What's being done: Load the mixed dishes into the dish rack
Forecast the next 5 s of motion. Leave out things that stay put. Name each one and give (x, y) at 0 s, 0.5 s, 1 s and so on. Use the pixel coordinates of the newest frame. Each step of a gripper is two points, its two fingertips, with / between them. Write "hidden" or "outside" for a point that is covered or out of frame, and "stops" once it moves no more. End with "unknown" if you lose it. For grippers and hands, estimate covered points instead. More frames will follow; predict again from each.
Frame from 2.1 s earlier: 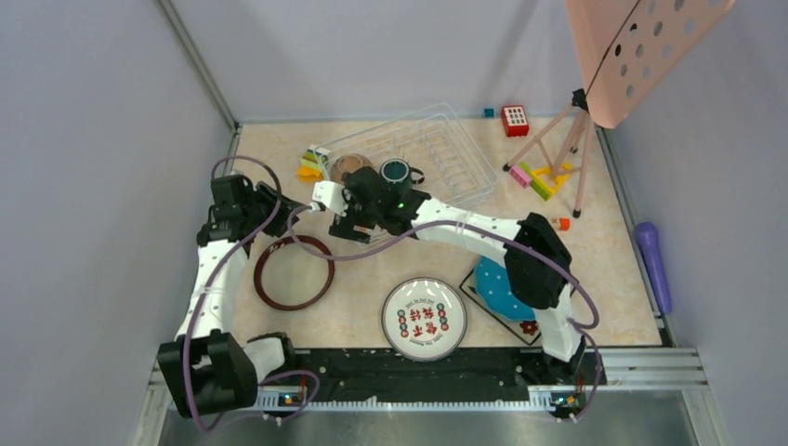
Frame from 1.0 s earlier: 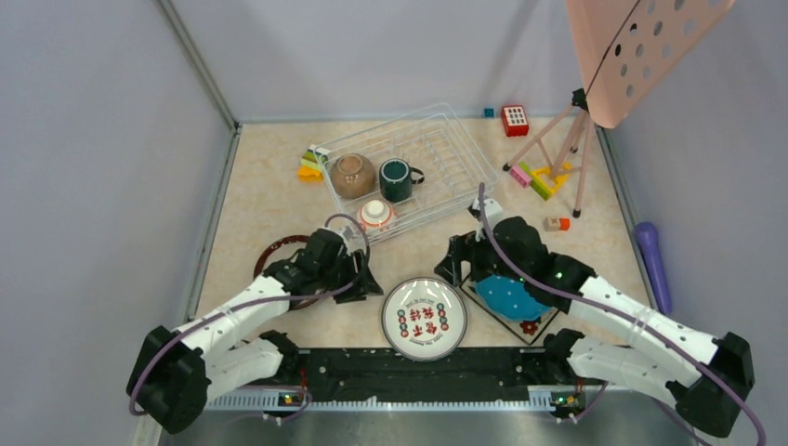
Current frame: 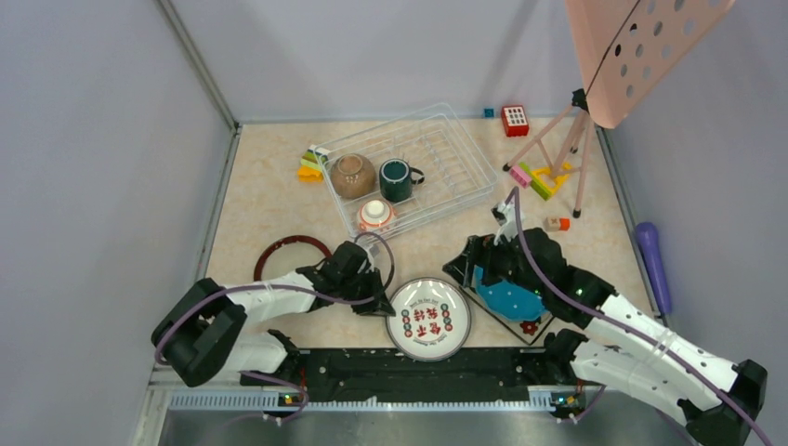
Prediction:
white plate with red characters: (427, 318) (414, 281) (387, 196) (400, 152) (418, 161) (426, 157) (425, 159) (432, 162) (456, 178) (483, 195) (507, 210)
robot's left gripper: (393, 314)/(394, 313) (377, 294)/(377, 294) (349, 197)/(349, 197) (365, 152)/(365, 152) (379, 170)/(379, 170) (387, 169)/(387, 169) (384, 170)/(384, 170) (341, 156)/(356, 147) (304, 132)/(322, 126) (314, 139)/(326, 135) (322, 149)/(329, 147)
robot's right gripper: (445, 266)/(471, 258) (455, 267)/(481, 261) (471, 258)/(500, 253) (470, 239)/(503, 233) (439, 207)/(463, 206) (440, 181)/(455, 193) (449, 185)/(450, 186) (456, 182)/(457, 183) (479, 190)/(480, 191) (520, 220)/(521, 221) (529, 228)/(530, 228)

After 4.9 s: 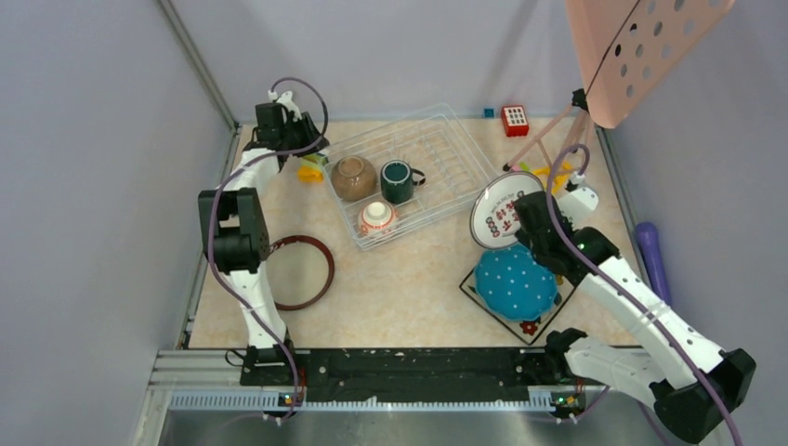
white plate with red characters: (507, 209) (507, 216) (503, 208) (489, 205) (472, 213) (463, 199) (458, 182) (463, 181) (465, 182) stops
brown bowl: (353, 177) (362, 190) stops
small white and orange bowl: (378, 219) (392, 228) (394, 229) (394, 229) (394, 229) hidden hidden (394, 229) (394, 229) (394, 229) hidden
robot's left gripper: (321, 146)/(329, 143) (325, 178)/(332, 175) (338, 174)/(356, 172) (408, 195)/(424, 226) (438, 221)/(444, 253) (449, 244)/(449, 244) (445, 200)/(445, 200) (458, 192)/(458, 192) (459, 188)/(460, 189) (448, 176)/(460, 198) (465, 228)/(469, 258)
robot's right gripper: (529, 227)/(530, 228) (525, 227)/(526, 227) (527, 216)/(529, 217) (521, 218)/(522, 219) (501, 229)/(502, 230) (488, 205)/(511, 233) (527, 191)/(556, 219) (521, 213)/(554, 228) (520, 213)/(556, 224) (504, 239)/(540, 254) (506, 270)/(538, 292)

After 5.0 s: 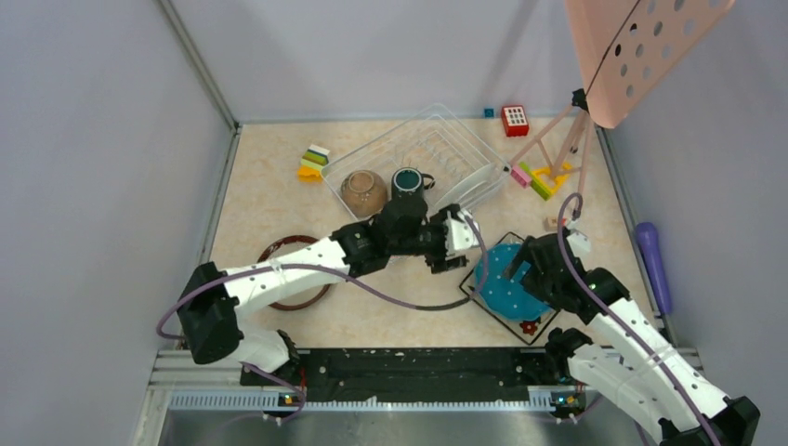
blue polka-dot plate: (515, 283) (515, 283) (517, 282) (516, 281) (503, 268) (486, 259) (484, 259) (484, 260) (483, 260) (477, 259) (471, 260)
robot's left gripper: (465, 230)/(469, 260) (478, 281)/(472, 304) (483, 295)/(475, 310) (484, 294)/(479, 302) (479, 296)/(479, 296) (470, 296)/(470, 296) (470, 295)/(470, 295) (479, 272)/(477, 302) (474, 278)/(472, 307) (475, 276)/(475, 291) (471, 273)/(472, 281)
robot's right gripper: (507, 270)/(539, 292) (534, 254)/(567, 280) (538, 250)/(569, 278) (542, 248)/(571, 277) (539, 249)/(569, 277) (502, 273)/(528, 299) (500, 285)/(501, 287) (500, 284)/(503, 287) (497, 282)/(499, 286) (496, 281)/(498, 285) (499, 242)/(511, 270)

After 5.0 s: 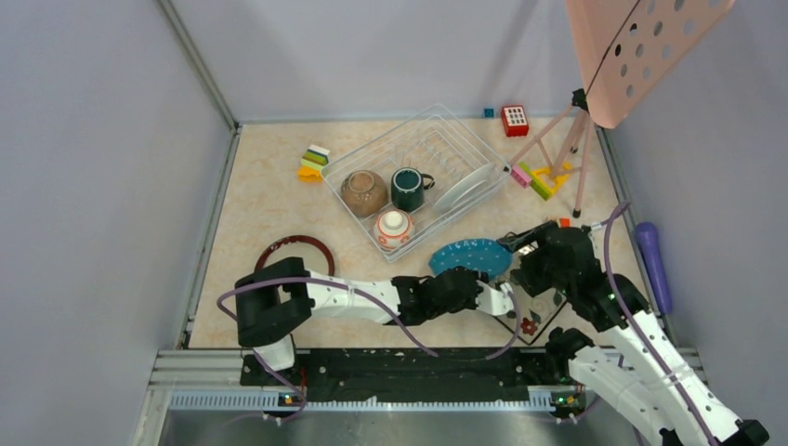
blue polka-dot plate: (470, 260) (468, 259) (447, 229) (423, 205) (420, 162) (433, 140) (449, 137) (453, 146) (454, 159) stops
robot's left gripper: (471, 273)/(472, 280) (463, 272)/(465, 281) (443, 247)/(447, 254) (411, 218)/(416, 224) (404, 157)/(410, 162) (419, 142)/(424, 147) (438, 140)/(442, 144) (444, 147)/(447, 150) (452, 157)/(455, 162) (454, 153)/(463, 170) (468, 146)/(479, 169)
robot's right gripper: (501, 240)/(513, 269) (531, 224)/(552, 251) (544, 222)/(565, 247) (531, 221)/(552, 244) (523, 219)/(545, 241) (515, 216)/(538, 237) (512, 214)/(535, 234) (513, 213)/(535, 234) (512, 213)/(535, 233) (510, 220)/(536, 241) (521, 245)/(550, 269)

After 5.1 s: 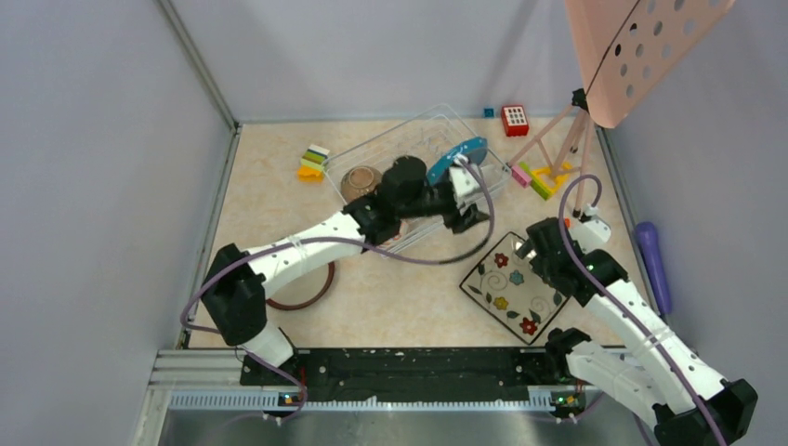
square floral plate: (518, 288) (518, 288) (518, 288) (520, 285) (515, 275) (501, 264) (492, 258) (490, 256) (487, 259) (480, 259) (471, 263)
robot's left gripper: (482, 188)/(490, 213) (466, 272)/(466, 296) (481, 299)/(472, 319) (492, 297)/(485, 310) (488, 297)/(488, 297) (470, 283)/(470, 283) (468, 284)/(468, 284) (467, 274)/(467, 292) (475, 272)/(475, 285) (476, 274)/(476, 275) (456, 282)/(456, 283)
robot's right gripper: (528, 250)/(558, 275) (531, 267)/(559, 295) (528, 259)/(555, 287) (528, 257)/(555, 285) (528, 256)/(554, 284) (530, 252)/(558, 280) (509, 263)/(523, 283) (514, 266)/(515, 267) (510, 271)/(511, 272) (514, 236)/(526, 262) (540, 214)/(559, 239)

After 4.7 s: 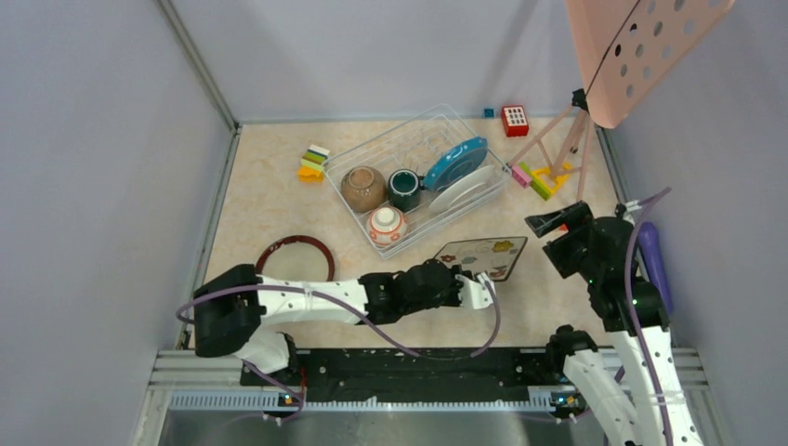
square floral plate: (477, 260) (465, 266) (450, 255) (427, 220) (400, 173) (396, 134) (416, 121) (421, 124) (421, 134) (420, 138) (429, 133)
robot's left gripper: (465, 277)/(465, 278) (448, 284)/(449, 286) (430, 274)/(430, 276) (410, 231)/(411, 233) (393, 198)/(395, 199) (389, 134)/(391, 135) (415, 129)/(416, 130) (421, 129)/(422, 130) (421, 139)/(422, 140) (421, 142)/(422, 143) (432, 132)/(433, 133)
robot's right gripper: (529, 219)/(545, 245) (540, 208)/(561, 232) (535, 204)/(556, 225) (536, 209)/(558, 228) (534, 211)/(557, 230) (528, 210)/(550, 228) (527, 207)/(548, 227) (521, 206)/(542, 226) (519, 206)/(539, 226) (518, 210)/(538, 228) (515, 212)/(535, 231)

